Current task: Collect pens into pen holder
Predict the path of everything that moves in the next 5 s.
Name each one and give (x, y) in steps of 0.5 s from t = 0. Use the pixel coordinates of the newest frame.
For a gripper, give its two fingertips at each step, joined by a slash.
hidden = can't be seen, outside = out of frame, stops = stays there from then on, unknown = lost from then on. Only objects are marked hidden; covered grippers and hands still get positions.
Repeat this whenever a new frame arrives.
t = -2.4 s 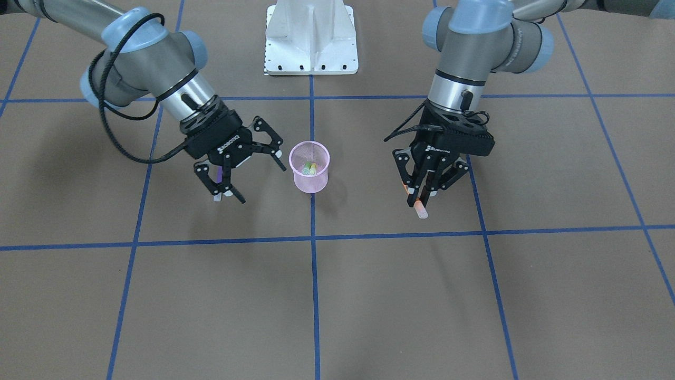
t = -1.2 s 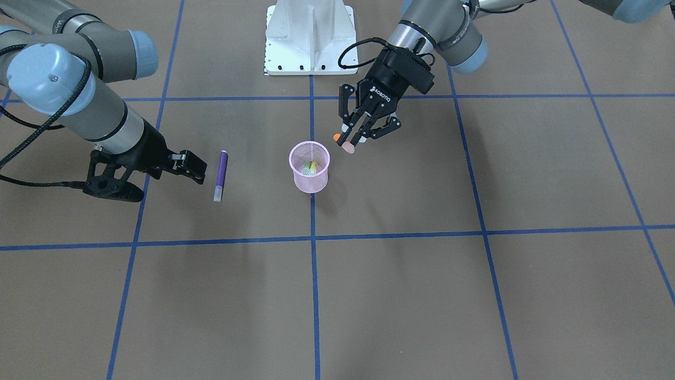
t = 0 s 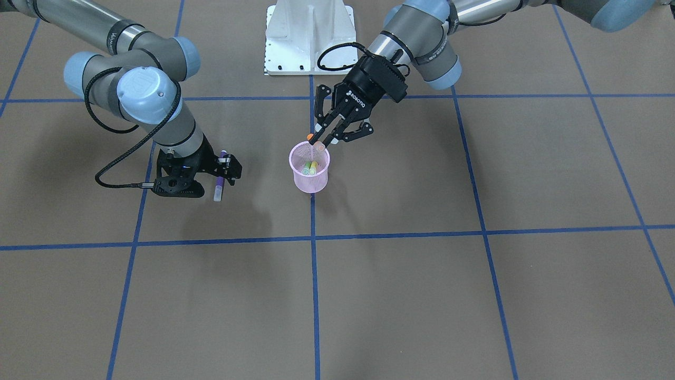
orange pen: (315, 142) (316, 144) (316, 145) (316, 147) (318, 150) (319, 153) (320, 154) (320, 154) (320, 154) (318, 156) (317, 160)
robot's left gripper: (317, 151)/(310, 146) (315, 151)/(308, 145) (317, 154)/(310, 149) (318, 157)/(312, 152) (319, 160)/(313, 155) (320, 162)/(313, 157) (320, 162)/(313, 157) (321, 163)/(314, 158) (321, 163)/(315, 158) (320, 163)/(313, 158) (318, 171)/(312, 167)
robot's right gripper: (232, 184)/(194, 182) (233, 184)/(197, 184) (229, 187)/(199, 186) (229, 187)/(202, 187) (230, 188)/(204, 187) (231, 188)/(206, 187) (230, 188)/(208, 187) (229, 188)/(209, 187) (224, 188)/(216, 188) stops

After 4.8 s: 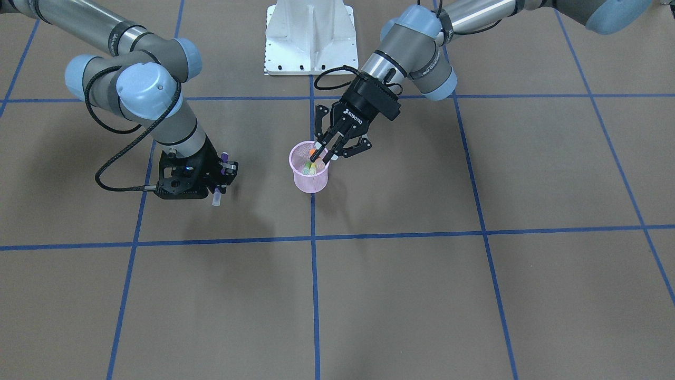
purple pen: (220, 179) (220, 181) (221, 182) (227, 182) (232, 182) (254, 169) (294, 144) (311, 143) (317, 149) (315, 151) (315, 164)
robot's left gripper: (318, 166)/(311, 161) (319, 174)/(313, 169) (321, 176)/(314, 171) (324, 176)/(308, 165) (338, 175)/(304, 149) (405, 210)/(367, 196) (506, 222)/(465, 213) (529, 224)/(488, 216) (533, 227)/(491, 220) (536, 230)/(494, 224) (537, 231)/(495, 226)
robot's right gripper: (224, 192)/(217, 192) (222, 191)/(215, 192) (226, 193)/(218, 194) (227, 193)/(219, 195) (238, 192)/(230, 196) (260, 176)/(252, 181) (303, 150)/(296, 156) (325, 152)/(318, 157) (331, 156)/(325, 161) (327, 158)/(321, 163) (334, 150)/(321, 162)

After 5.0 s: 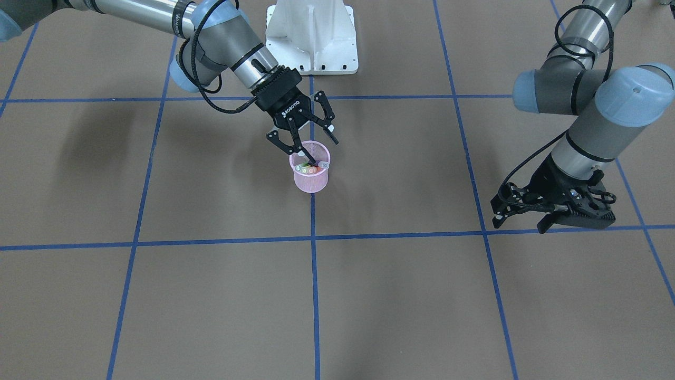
robot's left gripper: (537, 231)/(495, 226) (540, 232)/(498, 226) (591, 229)/(543, 222) outside/(633, 225) outside/(670, 227) outside/(672, 218) outside outside outside outside outside
robot's right gripper: (335, 149)/(320, 162) (336, 135)/(302, 163) (277, 136)/(234, 159) (196, 151)/(149, 160) (157, 166)/(109, 170) (66, 184)/(15, 187) outside outside outside outside outside

